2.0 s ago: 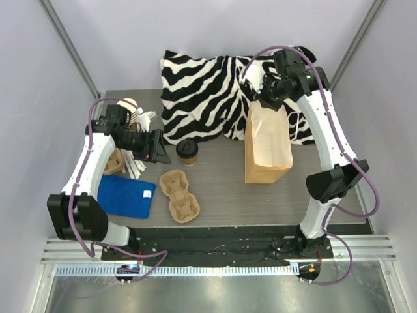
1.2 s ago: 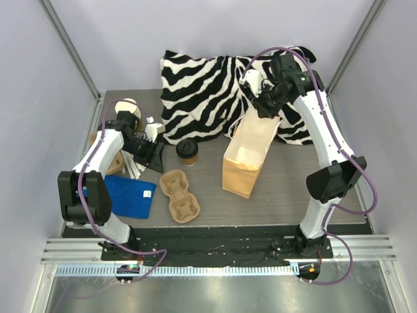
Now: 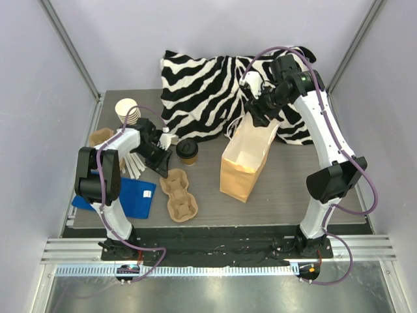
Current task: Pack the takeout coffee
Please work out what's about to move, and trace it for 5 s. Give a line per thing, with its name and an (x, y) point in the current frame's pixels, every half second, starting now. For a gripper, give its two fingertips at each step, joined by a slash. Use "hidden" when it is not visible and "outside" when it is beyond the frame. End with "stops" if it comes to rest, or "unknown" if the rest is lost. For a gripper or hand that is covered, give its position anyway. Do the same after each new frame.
brown paper bag: (247, 158) (247, 157) (247, 157) (246, 154) (243, 157) (238, 161) (229, 157) (225, 159) (228, 165) (230, 171) (229, 180)
cardboard cup carrier: (179, 195) (179, 195) (180, 193) (174, 172) (172, 139) (188, 104) (224, 130) (229, 142) (232, 152) (234, 162) (232, 172)
robot's left gripper: (164, 175)/(167, 177) (165, 174)/(169, 177) (167, 176)/(167, 177) (158, 159)/(159, 160) (141, 113)/(143, 115) (159, 73)/(160, 75) (215, 104)/(216, 106) (210, 118)/(210, 120) (227, 134)/(227, 135) (233, 146)/(232, 147) (230, 157)/(230, 159)
robot's right gripper: (254, 125)/(261, 114) (261, 124)/(272, 110) (263, 121)/(269, 114) (263, 119)/(263, 119) (256, 124)/(256, 124) (245, 128)/(245, 128) (244, 124)/(244, 124) (242, 126)/(242, 126) (241, 131)/(241, 131) (243, 137)/(243, 137) (237, 145)/(237, 145)

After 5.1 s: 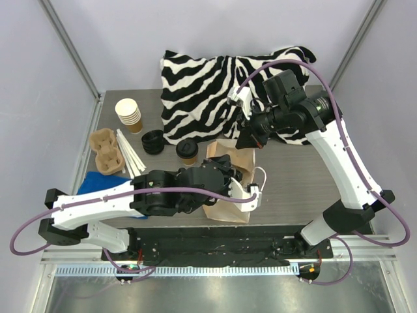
brown paper bag: (229, 181) (225, 182) (225, 185) (225, 188) (223, 190) (218, 192) (223, 197) (218, 195) (210, 194) stops
cardboard cup carrier: (231, 173) (227, 179) (225, 182) (225, 184) (224, 187) (220, 188) (222, 192) (219, 192) (214, 193) (214, 196) (213, 200)
robot's left gripper: (229, 158)/(229, 160) (223, 166)/(223, 167) (222, 164)/(222, 166) (224, 158)/(224, 159) (223, 164)/(223, 166) (221, 162)/(222, 163) (219, 171)/(220, 173) (217, 168)/(219, 177) (222, 163)/(224, 178) (224, 156)/(227, 175) (221, 150)/(226, 173)
robot's right gripper: (237, 146)/(237, 146) (236, 150)/(236, 150) (234, 152)/(234, 152) (233, 153)/(233, 153) (231, 161)/(231, 161) (229, 162)/(229, 162) (229, 164)/(229, 163) (228, 162)/(228, 162) (228, 160)/(228, 160) (230, 162)/(230, 162) (232, 165)/(232, 165)

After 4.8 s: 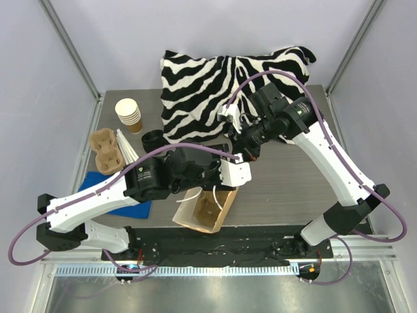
brown paper bag: (209, 194) (209, 197) (208, 195) (212, 197) (214, 198) (213, 200) (211, 202) (213, 202) (235, 208) (238, 203) (242, 196)
cardboard cup carrier: (214, 200) (211, 201) (214, 201) (215, 202) (217, 203) (216, 205) (215, 207) (217, 207) (233, 203) (234, 204) (237, 203)
robot's left gripper: (222, 152)/(226, 174) (218, 148)/(223, 175) (217, 146)/(220, 173) (227, 150)/(225, 173) (227, 143)/(224, 160) (224, 135)/(221, 151) (215, 122)/(213, 139) (202, 103)/(208, 125) (161, 90)/(184, 113) (162, 123)/(182, 142) (167, 135)/(187, 143)
robot's right gripper: (231, 164)/(231, 164) (232, 166)/(232, 166) (233, 167)/(233, 167) (233, 169)/(233, 169) (233, 169)/(233, 169) (235, 171)/(235, 171) (236, 173)/(236, 173) (236, 173)/(236, 173) (245, 174)/(245, 174) (250, 177)/(250, 177) (259, 165)/(259, 165)

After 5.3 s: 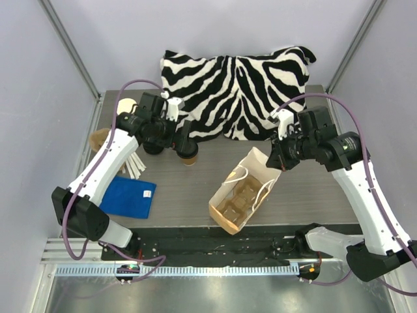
robot's left gripper: (168, 143)/(189, 149) (173, 145)/(191, 150) (176, 144)/(195, 151) (178, 138)/(197, 147) (176, 141)/(195, 151) (177, 143)/(194, 153) (177, 144)/(194, 153) stops
robot's right gripper: (268, 164)/(268, 164) (275, 160)/(275, 160) (276, 163)/(276, 162) (275, 162)/(275, 162) (274, 162)/(274, 162) (274, 162)/(274, 162) (274, 161)/(274, 161) stops

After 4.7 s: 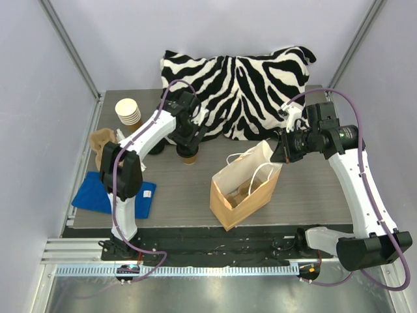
coffee cup with black lid: (188, 151) (187, 152) (196, 125) (223, 116) (223, 117) (228, 124) (245, 145) (240, 158) (231, 162) hidden hidden
robot's left gripper: (180, 145)/(194, 152) (180, 146)/(193, 153) (185, 116)/(199, 126) (208, 106)/(220, 124) (199, 104)/(214, 120) (214, 116)/(225, 136) (240, 144)/(248, 169) (227, 146)/(237, 169) (213, 148)/(222, 170) (226, 158)/(234, 180) (227, 167)/(233, 188)
robot's right gripper: (272, 159)/(272, 159) (270, 159)/(274, 158) (265, 156)/(278, 150) (266, 154)/(282, 148) (263, 154)/(273, 135) (269, 154)/(282, 138) (273, 161)/(285, 153) (276, 166)/(281, 161) (275, 166)/(280, 162) (275, 167)/(278, 165) (269, 173)/(279, 164)

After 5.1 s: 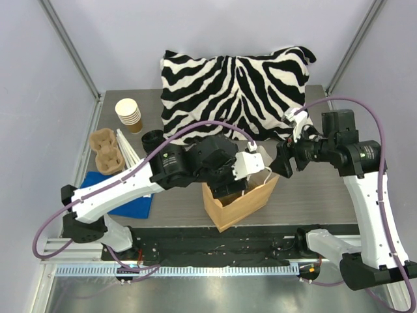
brown paper bag: (240, 188) (240, 188) (240, 188) (240, 189) (239, 190) (236, 190) (233, 189) (232, 189) (231, 186) (229, 178) (225, 171)
cardboard cup carrier: (238, 200) (238, 200) (238, 200) (238, 200) (238, 200) hidden hidden hidden hidden hidden (226, 175)
robot's left gripper: (227, 167)/(233, 189) (223, 163)/(228, 186) (219, 164)/(224, 187) (220, 165)/(225, 188) (218, 168)/(221, 191) (212, 173)/(213, 196) (211, 174)/(211, 197) (212, 174)/(212, 196) (211, 173)/(211, 195) (207, 156)/(211, 178) (207, 158)/(212, 178)
robot's right gripper: (269, 168)/(281, 154) (266, 157)/(276, 140) (260, 164)/(265, 140) (247, 178)/(245, 153) (242, 164)/(242, 159) (242, 145)/(242, 145) (238, 161)/(242, 141) (234, 156)/(235, 133) (227, 164)/(224, 150) (228, 141)/(229, 141) (230, 150)/(231, 150)

